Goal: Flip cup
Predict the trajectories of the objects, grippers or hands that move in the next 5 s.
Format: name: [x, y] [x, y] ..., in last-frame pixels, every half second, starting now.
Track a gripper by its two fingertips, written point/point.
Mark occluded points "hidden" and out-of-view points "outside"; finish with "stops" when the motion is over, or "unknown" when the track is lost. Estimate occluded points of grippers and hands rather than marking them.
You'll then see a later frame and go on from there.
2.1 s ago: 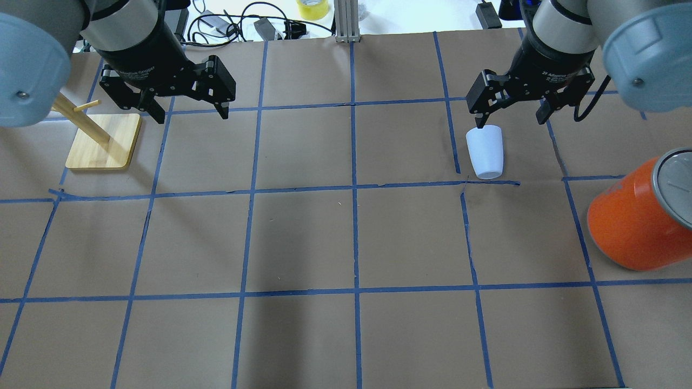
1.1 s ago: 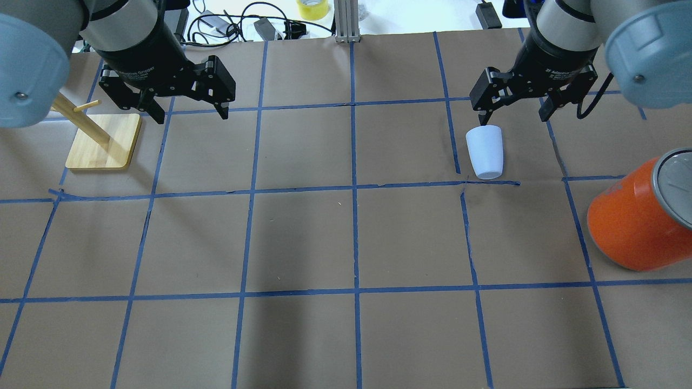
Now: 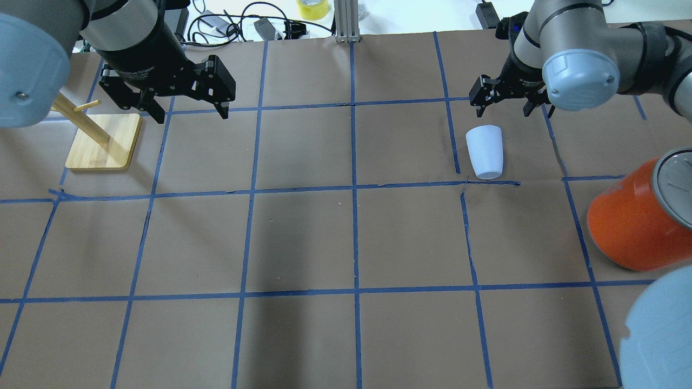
pale blue cup: [486, 152] [486, 152] [486, 152] [486, 152] [486, 152] [487, 153] [487, 156] [483, 155] [462, 151] [418, 163] [394, 171]
robot's right gripper: [480, 113]/[523, 113] [473, 130]/[512, 131] [467, 141]/[504, 141] [465, 143]/[502, 144] [464, 145]/[500, 146] [468, 148]/[494, 148] [475, 150]/[488, 150] [476, 150]/[487, 150] [451, 142]/[462, 140] [402, 155]/[412, 150] [369, 172]/[377, 164]

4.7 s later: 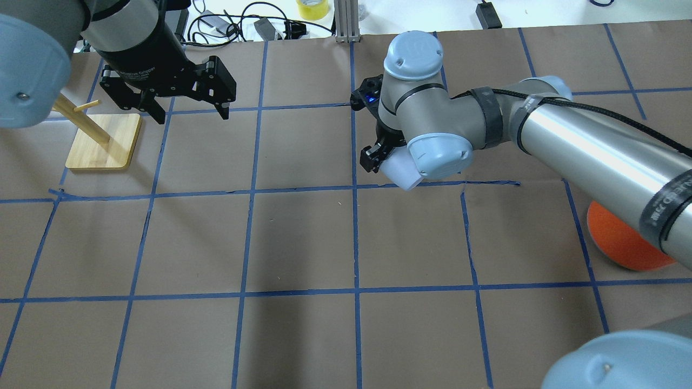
pale blue cup: [401, 168] [389, 173] [376, 177] [361, 178] [346, 178] [331, 178] [330, 180] stops
robot's right gripper: [382, 164]/[392, 158] [367, 174]/[374, 166] [360, 179]/[365, 170] [349, 186]/[352, 176] [332, 189]/[333, 178] [318, 185]/[319, 175] [315, 189]/[315, 179] [316, 191]/[315, 181] [316, 193]/[316, 183] [315, 194]/[315, 180] [315, 200]/[315, 166]

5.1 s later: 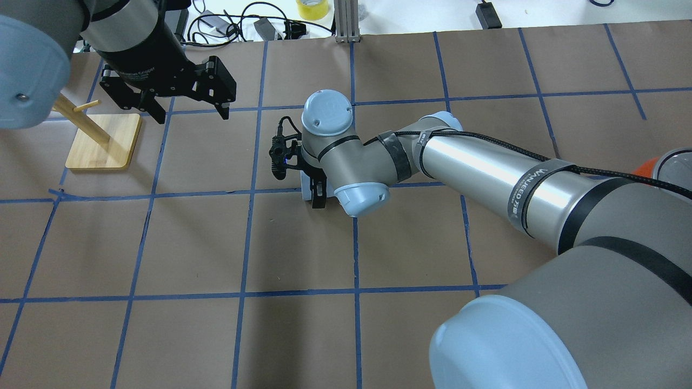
robot's left gripper: [166, 119]/[224, 114] [167, 120]/[225, 115] [167, 120]/[225, 115] [167, 119]/[225, 114] [174, 120]/[230, 116] [205, 125]/[252, 120] [238, 134]/[278, 129] [263, 150]/[296, 138] [287, 159]/[312, 143] [297, 169]/[319, 152] [311, 168]/[326, 155]
robot's right gripper: [316, 200]/[315, 165] [323, 195]/[323, 160] [328, 188]/[329, 154] [346, 182]/[349, 147] [383, 165]/[389, 129] [430, 149]/[445, 113] [459, 150]/[490, 116] [469, 137]/[518, 112] [472, 104]/[533, 96] [479, 100]/[541, 98] [480, 104]/[542, 102]

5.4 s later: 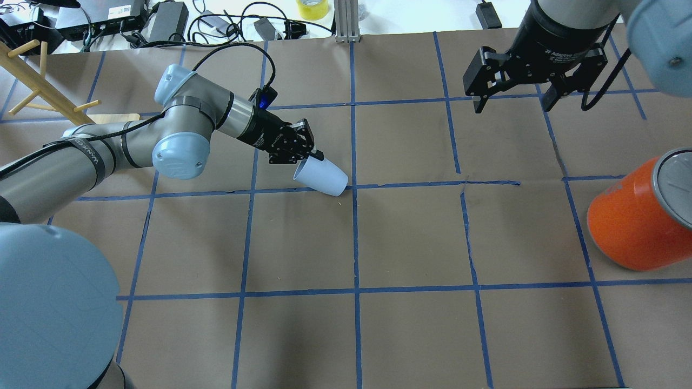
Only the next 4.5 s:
pale blue cup: [321, 176] [300, 136] [240, 111] [203, 115] [201, 120] [202, 126] stops
robot's left gripper: [320, 158]/[323, 155] [305, 120]/[307, 118] [251, 96]/[254, 95] [214, 103]/[217, 102] [209, 112]/[211, 112] [208, 114]/[210, 114] [204, 117]/[215, 116] [191, 104]/[230, 100] [202, 103]/[250, 100] [188, 113]/[243, 111]

